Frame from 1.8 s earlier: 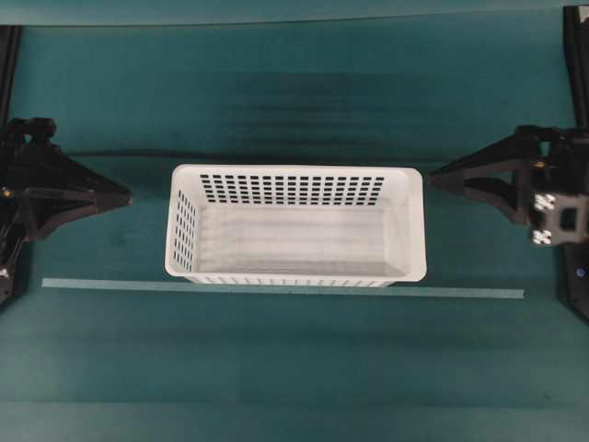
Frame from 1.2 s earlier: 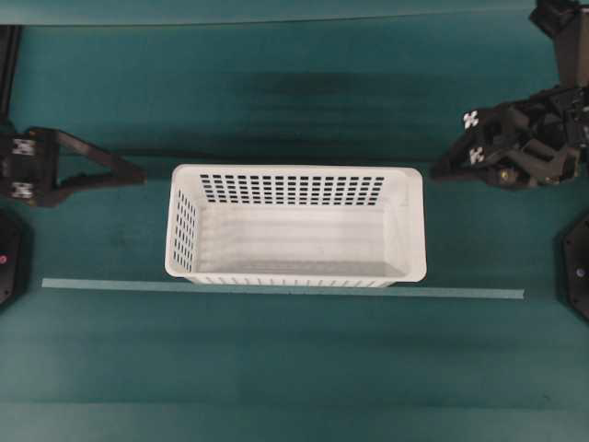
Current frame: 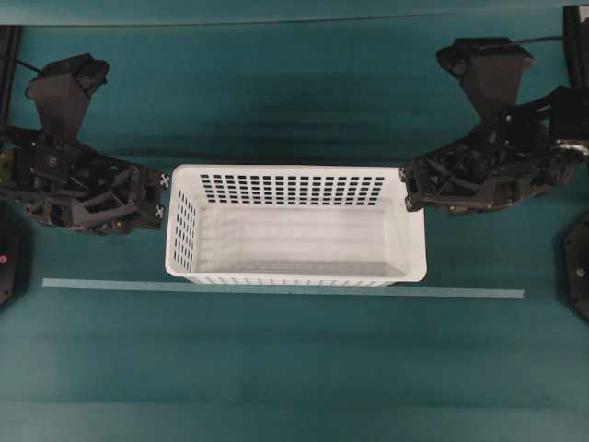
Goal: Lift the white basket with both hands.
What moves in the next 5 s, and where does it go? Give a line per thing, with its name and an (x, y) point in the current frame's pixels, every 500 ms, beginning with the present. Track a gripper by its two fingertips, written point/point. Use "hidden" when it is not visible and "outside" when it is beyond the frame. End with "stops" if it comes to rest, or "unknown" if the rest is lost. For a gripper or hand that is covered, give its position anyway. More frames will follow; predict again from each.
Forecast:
white plastic basket: (295, 226) (295, 226) (295, 226) (295, 226) (296, 226) (296, 226) (297, 225) (300, 218) (303, 210) (306, 188) (311, 156)
robot's left gripper: (165, 217)/(166, 217) (150, 221)/(198, 222) (161, 225)/(218, 227) (177, 237)/(232, 239) (176, 240)/(230, 243) (189, 238)/(233, 239) (206, 239)/(214, 239) (206, 238)/(214, 238) (213, 229)/(220, 229) (205, 201)/(212, 201) (187, 167)/(196, 166)
robot's right gripper: (431, 201)/(438, 199) (392, 208)/(453, 203) (386, 212)/(446, 213) (365, 238)/(421, 239) (362, 239)/(417, 241) (362, 237)/(408, 239) (382, 237)/(394, 238) (382, 235)/(394, 236) (388, 229)/(400, 230) (402, 207)/(415, 209) (409, 188)/(424, 191)

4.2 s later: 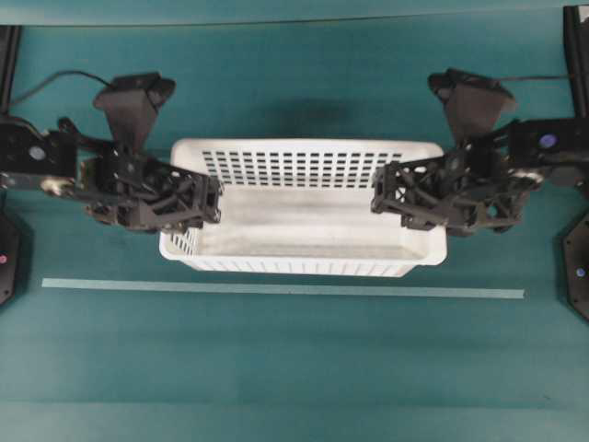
white plastic basket: (304, 207) (308, 175) (313, 143) (318, 118) (324, 97) (329, 76) (329, 75) (327, 83) (312, 130) (298, 177) (298, 202)
robot's left gripper: (210, 219)/(217, 219) (201, 190)/(209, 190) (188, 155)/(197, 154) (187, 108)/(196, 105) (183, 78)/(191, 74) (180, 62)/(188, 57) (182, 63)/(191, 59) (186, 69)/(194, 64) (167, 163)/(176, 163) (185, 194)/(193, 194) (199, 215)/(206, 215)
robot's right gripper: (395, 219)/(407, 220) (403, 197)/(416, 200) (411, 178)/(426, 181) (444, 137)/(460, 141) (446, 105)/(462, 111) (453, 94)/(470, 100) (455, 91)/(472, 96) (449, 104)/(466, 107) (397, 184)/(411, 185) (392, 197)/(405, 198) (389, 221)/(402, 221)

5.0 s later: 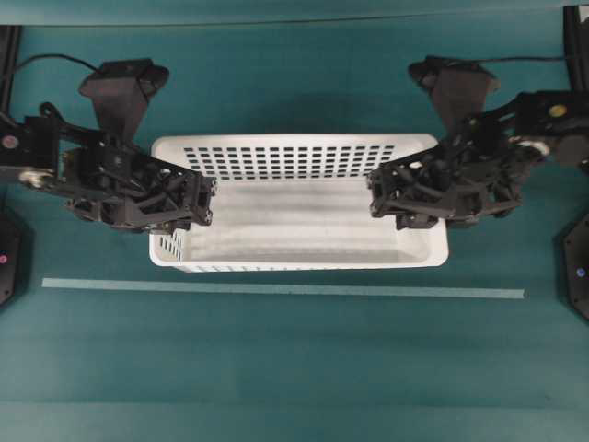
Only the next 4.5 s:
white plastic basket: (297, 203) (296, 215) (294, 223) (294, 225) (295, 227) (296, 226) (296, 224) (294, 223) stops
robot's left gripper: (200, 215)/(206, 216) (204, 226)/(208, 226) (207, 237)/(210, 237) (203, 237)/(206, 237) (209, 235)/(211, 235) (210, 235)/(212, 235) (215, 235)/(217, 235) (192, 234)/(244, 238) (177, 228)/(230, 231) (152, 213)/(204, 214)
robot's right gripper: (389, 222)/(401, 221) (386, 235)/(398, 234) (382, 247)/(394, 246) (378, 251)/(389, 250) (381, 253)/(393, 252) (380, 247)/(392, 247) (355, 246)/(400, 241) (347, 246)/(396, 239) (355, 242)/(404, 235) (382, 218)/(432, 214)

